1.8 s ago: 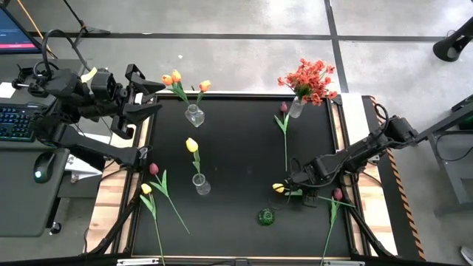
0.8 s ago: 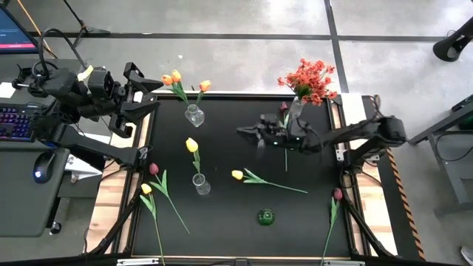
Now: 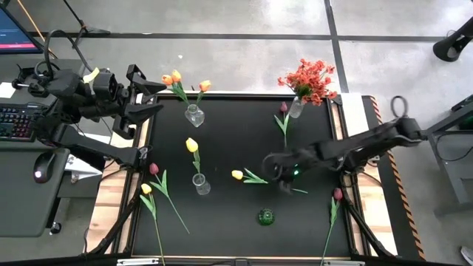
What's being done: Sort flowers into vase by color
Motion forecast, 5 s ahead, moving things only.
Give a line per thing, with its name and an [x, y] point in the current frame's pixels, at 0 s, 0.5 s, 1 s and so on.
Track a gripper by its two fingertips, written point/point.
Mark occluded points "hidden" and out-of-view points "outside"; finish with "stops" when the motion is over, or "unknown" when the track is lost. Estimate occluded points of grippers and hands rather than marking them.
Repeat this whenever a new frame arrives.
yellow tulip: [261, 181] [261, 181] [262, 178] [252, 155] [228, 127] [210, 138] [195, 151] [192, 152] [199, 159] [203, 164] [203, 164]
left gripper: [167, 87]/[163, 106] [169, 88]/[166, 106] [169, 88]/[167, 107] [170, 88]/[168, 107] [169, 86]/[167, 104] [168, 81]/[166, 99] [167, 78]/[166, 97] [167, 78]/[166, 97] [166, 78]/[164, 96] [164, 125]/[158, 139] [163, 172]/[150, 183]
right gripper: [269, 169]/[271, 181] [262, 175]/[261, 183] [261, 174]/[260, 179] [250, 155]/[250, 159] [228, 132]/[228, 135] [209, 143]/[209, 146] [196, 153]/[196, 156] [194, 153]/[195, 158] [205, 148]/[207, 161] [238, 129]/[237, 145] [259, 117]/[256, 133]

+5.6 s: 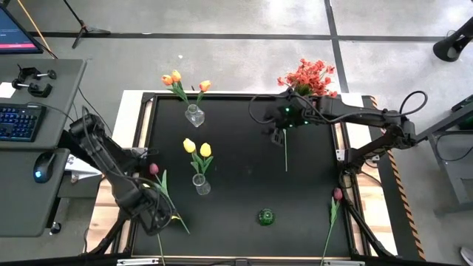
yellow tulip: [154, 215] [154, 215] [154, 215] [156, 215] [166, 209] [170, 191] [173, 173] [178, 160] [186, 163] [178, 153] [181, 153]
dark pink tulip: [165, 191] [165, 191] [165, 191] [167, 190] [178, 185] stops
left gripper: [160, 204]/[143, 211] [161, 206]/[144, 213] [161, 209]/[146, 214] [158, 211]/[154, 212] [168, 205]/[164, 207] [171, 189]/[168, 191] [175, 173]/[173, 176] [179, 161]/[177, 164] [184, 163]/[183, 166] [178, 153]/[178, 156] [181, 153]/[181, 155]
right gripper: [266, 116]/[262, 132] [264, 126]/[259, 142] [264, 130]/[259, 145] [270, 132]/[266, 147] [271, 133]/[267, 148] [270, 132]/[266, 147] [270, 131]/[265, 146] stops

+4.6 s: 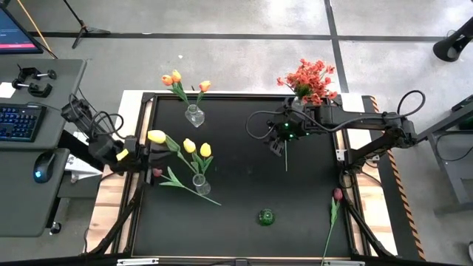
yellow tulip: [176, 151] [182, 153] [183, 157] [184, 160] [192, 164] [204, 169] [209, 171] stops
left gripper: [177, 151]/[176, 154] [183, 153]/[182, 156] [178, 153]/[179, 161] [173, 153]/[176, 165] [176, 159]/[181, 173] [170, 171]/[170, 188] [163, 191]/[155, 205] [157, 213]/[142, 224] [157, 220]/[140, 234] stops
right gripper: [268, 129]/[263, 143] [268, 129]/[263, 143] [268, 129]/[263, 143] [268, 129]/[264, 143] [268, 129]/[264, 143] [268, 129]/[264, 143] [271, 129]/[274, 141] [275, 131]/[288, 137] [276, 133]/[291, 134] [280, 128]/[289, 129] [282, 135]/[285, 136]

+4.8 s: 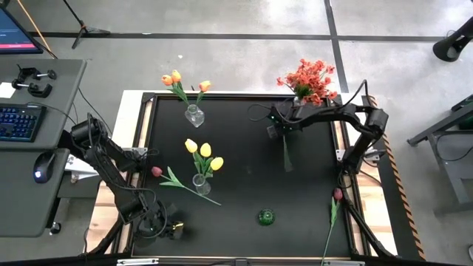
dark pink tulip: [284, 130] [281, 146] [279, 162] [273, 172] [269, 173] [270, 175] [271, 179] [270, 186] [270, 193] [271, 202] [272, 211]
green glass vase: [266, 217] [266, 217] [266, 217] [266, 217] [266, 217] [266, 217] [268, 218] [271, 219] [274, 221] [276, 222] [279, 224]
right gripper: [282, 129]/[286, 129] [281, 146]/[283, 147] [279, 163]/[280, 166] [274, 175]/[274, 178] [269, 176]/[269, 179] [270, 177]/[270, 180] [271, 182]/[271, 185] [271, 188]/[272, 191] [271, 194]/[272, 197] [274, 199]/[276, 207] [278, 204]/[281, 219]

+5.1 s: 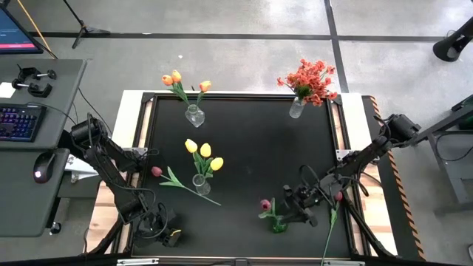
dark pink tulip: [272, 213] [271, 205] stops
dark pink tulip: [333, 218] [333, 218] [333, 218] [333, 218] [333, 218] [333, 218] [333, 218] [333, 218] [328, 216] [324, 215] [299, 171]
right gripper: [279, 205]/[282, 222] [287, 200]/[291, 233] [296, 201]/[302, 237] [308, 206]/[304, 230] [311, 208]/[304, 227] [313, 208]/[302, 226] [314, 211]/[302, 228] [313, 213]/[297, 228] [317, 213]/[311, 221] [321, 213]/[324, 215] [299, 177]/[299, 181]

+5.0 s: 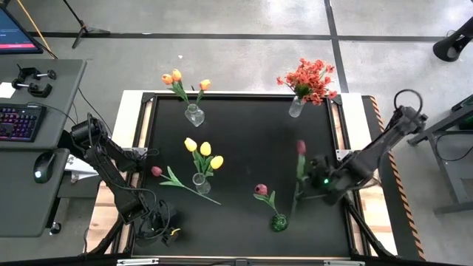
dark pink tulip: [299, 171] [302, 166] [296, 175] [292, 179] [293, 179] [289, 183] [290, 191] [292, 196] [294, 192] stops
left gripper: [157, 220]/[139, 235] [157, 220]/[139, 235] [157, 220]/[139, 235] [157, 220]/[139, 235] [157, 220]/[139, 235] [157, 220]/[139, 235] [157, 220]/[139, 235] [157, 220]/[139, 235] [160, 213]/[144, 228] [170, 192]/[155, 209] [175, 190]/[159, 206]
right gripper: [299, 177]/[299, 181] [299, 174]/[299, 177] [294, 181]/[294, 184] [291, 185]/[291, 188] [291, 184]/[291, 187] [289, 186]/[289, 190] [295, 188]/[294, 197] [300, 188]/[297, 207] [307, 185]/[305, 222] [311, 185]/[314, 225] [310, 184]/[314, 224]

